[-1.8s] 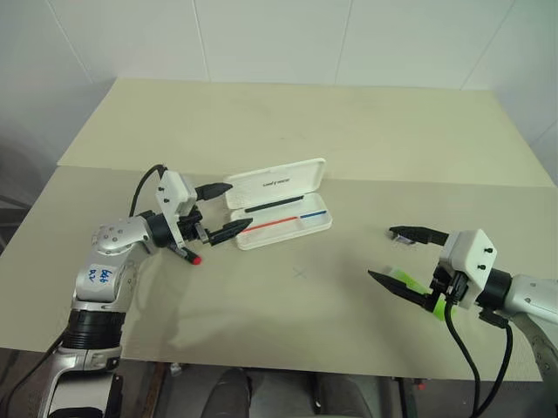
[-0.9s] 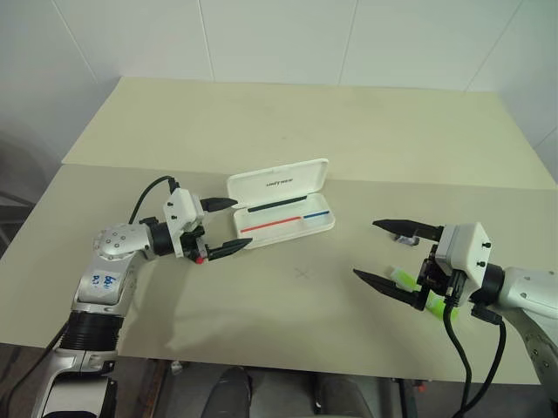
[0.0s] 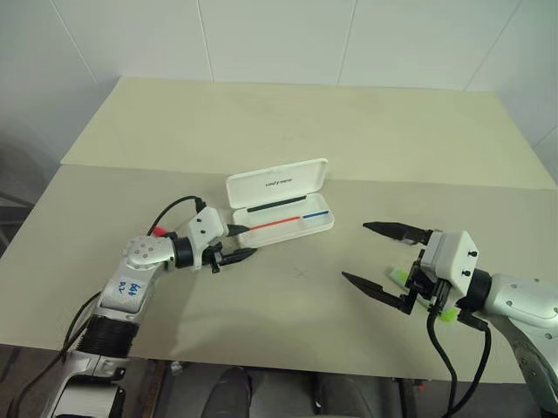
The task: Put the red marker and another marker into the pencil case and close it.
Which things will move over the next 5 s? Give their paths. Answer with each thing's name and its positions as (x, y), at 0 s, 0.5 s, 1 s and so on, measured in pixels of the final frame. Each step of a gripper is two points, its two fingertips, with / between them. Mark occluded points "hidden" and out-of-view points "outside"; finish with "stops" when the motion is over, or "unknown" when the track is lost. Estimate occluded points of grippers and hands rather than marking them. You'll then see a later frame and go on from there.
white pencil case: (279, 205) (279, 205) (275, 198) (286, 216) (302, 242) (301, 249) (301, 249) (301, 249) (301, 249) (306, 248) (309, 248)
left gripper: (250, 229)/(258, 249) (262, 231)/(269, 251) (262, 237)/(266, 243) (261, 251)/(263, 259) (272, 274)/(274, 282) (269, 280)/(271, 287) (270, 279)/(268, 303) (262, 266)/(256, 305) (218, 226)/(241, 262) (169, 243)/(212, 254) (157, 244)/(204, 244)
right gripper: (363, 225)/(341, 272) (365, 216)/(341, 262) (363, 212)/(337, 258) (368, 212)/(343, 258) (409, 243)/(385, 287) (389, 243)/(368, 295) (384, 247)/(364, 300) (378, 247)/(359, 295) (373, 237)/(357, 286) (368, 237)/(356, 288) (369, 235)/(358, 288)

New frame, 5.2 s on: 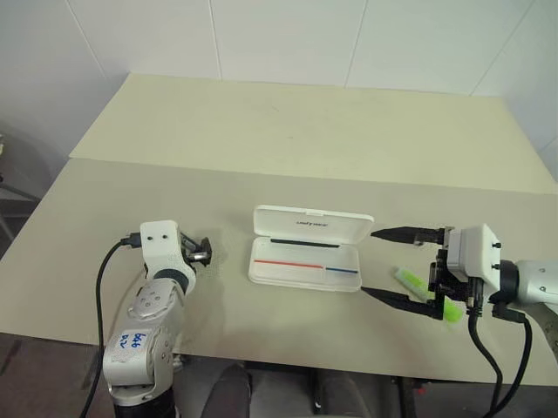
black marker with red cap: (184, 240) (181, 241) (182, 224) (187, 200) (184, 185) (222, 216) (260, 248) (281, 256) (296, 255) (299, 256) (296, 251)
left gripper: (161, 239)/(207, 239) (163, 243)/(196, 244) (171, 225)/(190, 226) (180, 199)/(194, 203) (180, 180)/(192, 189) (221, 210)/(228, 221) (262, 240)/(265, 253) (285, 249)/(285, 262) (300, 249)/(300, 261) (303, 250)/(303, 262) (307, 235)/(305, 270)
right gripper: (371, 234)/(360, 287) (367, 229)/(359, 283) (366, 224)/(355, 277) (368, 218)/(354, 269) (376, 205)/(357, 257) (377, 222)/(360, 275) (378, 239)/(362, 293) (383, 240)/(364, 293) (386, 239)/(364, 292) (385, 237)/(363, 287) (381, 239)/(358, 288)

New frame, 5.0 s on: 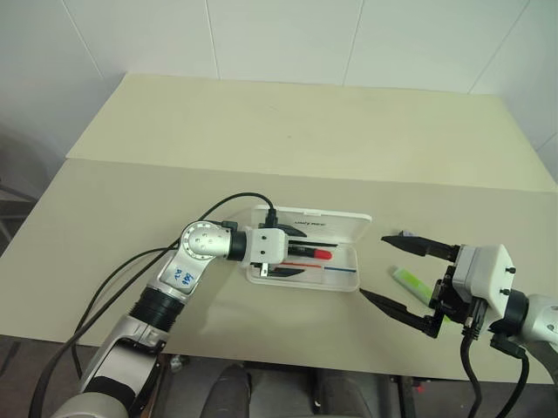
white pencil case: (309, 248) (305, 248) (303, 247) (303, 247) (303, 247) (303, 247) (300, 247) (296, 246) stops
black marker with red cap: (296, 251) (295, 250) (295, 250) (295, 250) (295, 250) (295, 250) (292, 250) (288, 249) stops
green highlighter: (427, 294) (424, 292) (421, 291) (421, 291) (421, 291) (421, 291) (421, 284) (387, 268) (333, 260) (307, 265) (281, 271)
small purple-grey eraser: (411, 239) (407, 237) (405, 235) (405, 235) (405, 235) (405, 235) (401, 233) (396, 230) stops
left gripper: (307, 235)/(305, 270) (297, 241)/(295, 280) (284, 239)/(281, 280) (279, 226)/(278, 270) (269, 230)/(266, 284) (261, 246)/(255, 302) (259, 245)/(253, 300) (249, 246)/(242, 298) (235, 250)/(229, 300) (233, 255)/(227, 305) (231, 259)/(225, 309)
right gripper: (381, 239)/(358, 288) (381, 247)/(359, 295) (385, 256)/(362, 300) (406, 265)/(383, 298) (419, 266)/(395, 293) (427, 278)/(403, 304) (421, 276)/(407, 289) (389, 261)/(376, 273) (335, 252)/(325, 268) (309, 258)/(302, 275) (282, 263)/(278, 281)

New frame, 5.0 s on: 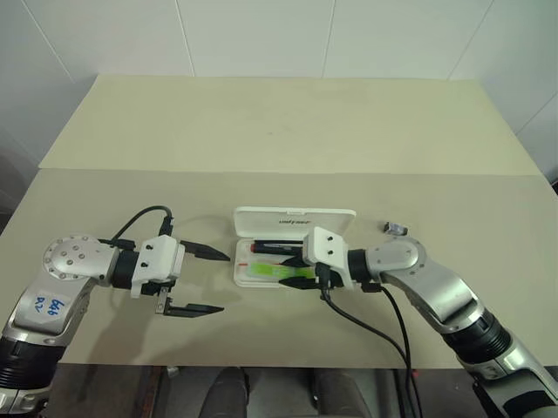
small purple-grey eraser: (396, 230) (396, 230) (396, 230) (396, 230) (394, 228) (394, 228) (394, 228) (390, 228) (387, 242) (352, 253) (328, 261)
left gripper: (231, 259)/(225, 309) (232, 261)/(226, 311) (234, 260)/(228, 310) (242, 254)/(238, 303) (254, 245)/(253, 294) (267, 238)/(270, 286) (281, 231)/(287, 279) (281, 230)/(286, 278) (261, 235)/(263, 280) (250, 247)/(251, 293) (246, 252)/(247, 297)
right gripper: (282, 263)/(278, 281) (272, 255)/(273, 281) (262, 246)/(266, 281) (320, 260)/(318, 292) (369, 250)/(362, 279) (382, 230)/(373, 256) (394, 211)/(384, 233) (391, 225)/(386, 233) (391, 238)/(385, 248) (354, 249)/(350, 261) (332, 256)/(327, 269)

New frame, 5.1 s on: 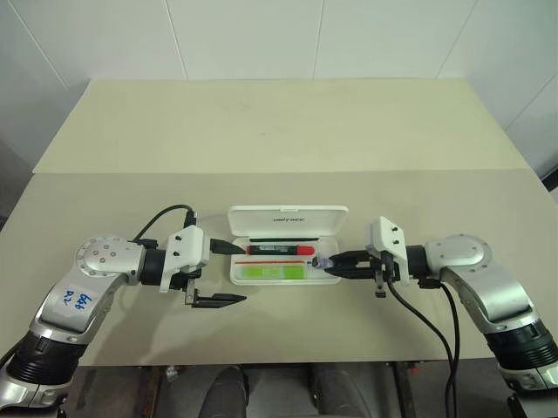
white pencil case: (287, 245) (287, 245) (287, 245) (289, 245) (292, 245) (292, 245) (292, 245) (292, 245) (292, 250) (292, 257) (292, 259)
small purple-grey eraser: (323, 262) (322, 268) (323, 273) stops
left gripper: (246, 253)/(247, 298) (248, 252)/(249, 297) (248, 252)/(250, 296) (239, 246)/(242, 286) (227, 241)/(231, 271) (216, 238)/(216, 241) (211, 197)/(211, 200) (244, 203)/(245, 206) (250, 214)/(250, 217) (260, 229)/(260, 232) (266, 252)/(266, 255)
right gripper: (328, 258)/(323, 270) (323, 257)/(321, 277) (319, 255)/(319, 284) (348, 242)/(340, 281) (372, 231)/(357, 281) (350, 241)/(341, 295) (345, 242)/(337, 295) (344, 237)/(333, 288) (346, 236)/(332, 285) stops

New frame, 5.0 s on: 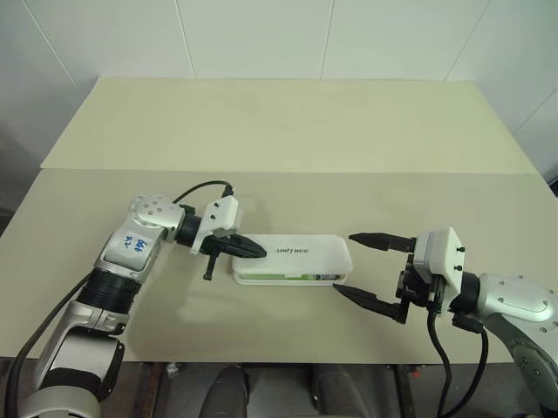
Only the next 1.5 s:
left gripper: (266, 252)/(266, 255) (264, 259)/(263, 263) (255, 243)/(256, 263) (244, 223)/(248, 262)
right gripper: (349, 237)/(332, 285) (348, 238)/(331, 285) (357, 234)/(339, 279) (367, 229)/(348, 274)

